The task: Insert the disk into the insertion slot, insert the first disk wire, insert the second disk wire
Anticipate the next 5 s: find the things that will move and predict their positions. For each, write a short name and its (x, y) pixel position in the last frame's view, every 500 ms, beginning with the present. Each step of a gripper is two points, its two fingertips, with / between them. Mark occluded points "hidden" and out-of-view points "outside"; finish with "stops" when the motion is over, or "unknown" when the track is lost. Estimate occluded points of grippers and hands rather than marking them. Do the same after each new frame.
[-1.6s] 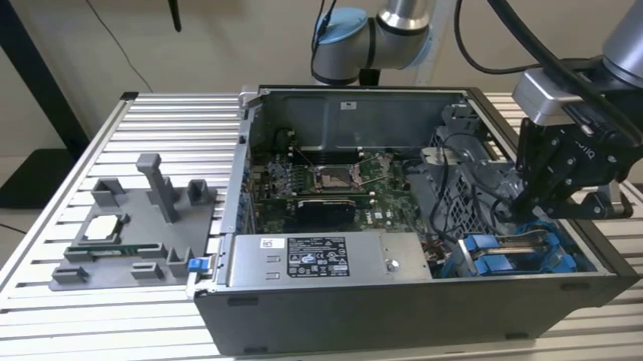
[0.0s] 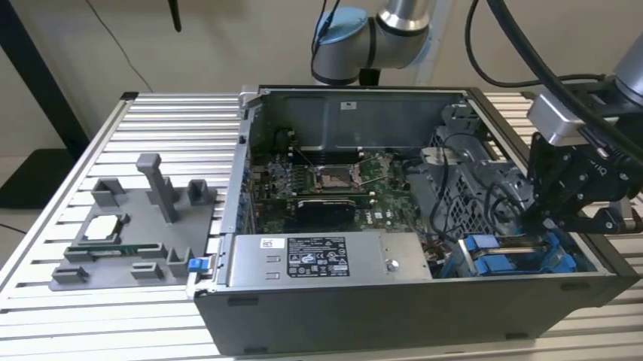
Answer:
gripper: (532, 227)/(532, 227) (530, 231)/(530, 231) (531, 233)/(531, 233) (530, 233)/(530, 233) (531, 234)/(531, 234) (531, 234)/(531, 234) (530, 236)/(530, 236) (517, 200)/(557, 262) (525, 189)/(568, 251) (531, 180)/(576, 242) (532, 179)/(577, 242)

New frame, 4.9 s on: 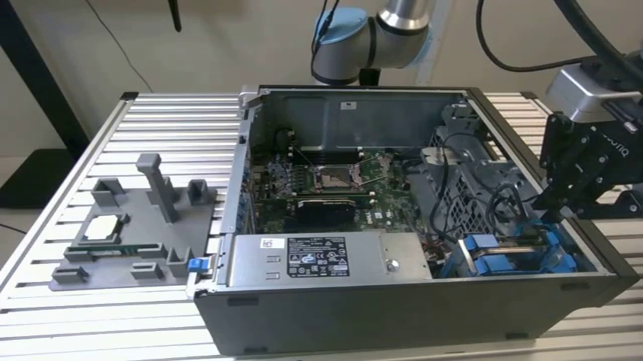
gripper: (532, 179)/(577, 242) (532, 179)/(577, 241) (536, 178)/(582, 241) (544, 177)/(591, 240) (549, 173)/(595, 235) (551, 167)/(594, 231) (555, 171)/(599, 236) (554, 170)/(593, 236) (553, 169)/(589, 235) (554, 168)/(588, 234) (562, 204)/(562, 204)

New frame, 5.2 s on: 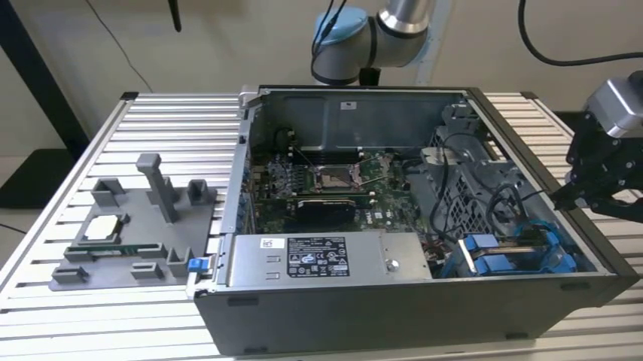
thin black disk data cable: (515, 203) (515, 203) (515, 202) (514, 201) (512, 198) (508, 196) (503, 195) (499, 198) (494, 201) (492, 204) (492, 206)
gripper: (562, 204)/(562, 204) (562, 203)/(562, 203) (561, 203)/(561, 203) (559, 202)/(559, 202) (558, 199)/(558, 199) (553, 196)/(553, 196) (543, 195)/(543, 195) (528, 195)/(528, 195) (510, 195)/(510, 195) (506, 202)/(506, 202) (507, 213)/(507, 213)

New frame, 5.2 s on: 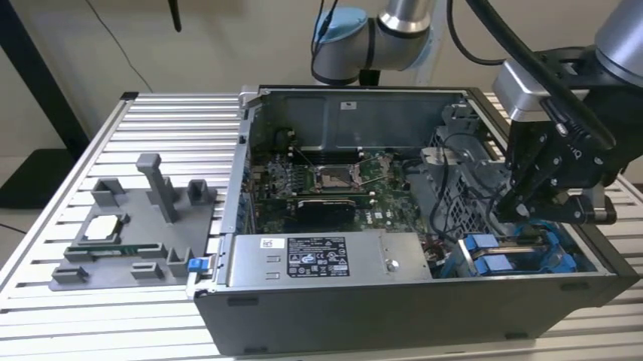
gripper: (508, 216)/(508, 216) (508, 217)/(508, 217) (509, 218)/(509, 218) (509, 219)/(509, 219) (509, 219)/(509, 219) (509, 220)/(509, 220) (510, 223)/(510, 223) (510, 223)/(510, 223) (508, 226)/(508, 226) stops

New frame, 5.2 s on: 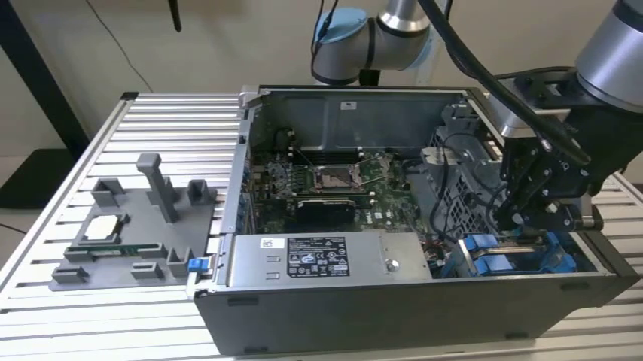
gripper: (504, 224)/(504, 224) (507, 222)/(507, 222) (509, 223)/(509, 223) (511, 225)/(511, 225) (512, 227)/(512, 227) (513, 229)/(513, 229) (514, 230)/(514, 230) stops

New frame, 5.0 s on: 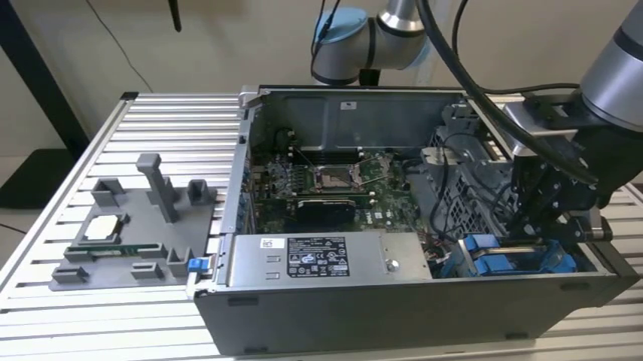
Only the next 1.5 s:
gripper: (517, 234)/(517, 234) (513, 236)/(513, 236) (506, 193)/(541, 256) (512, 181)/(550, 245)

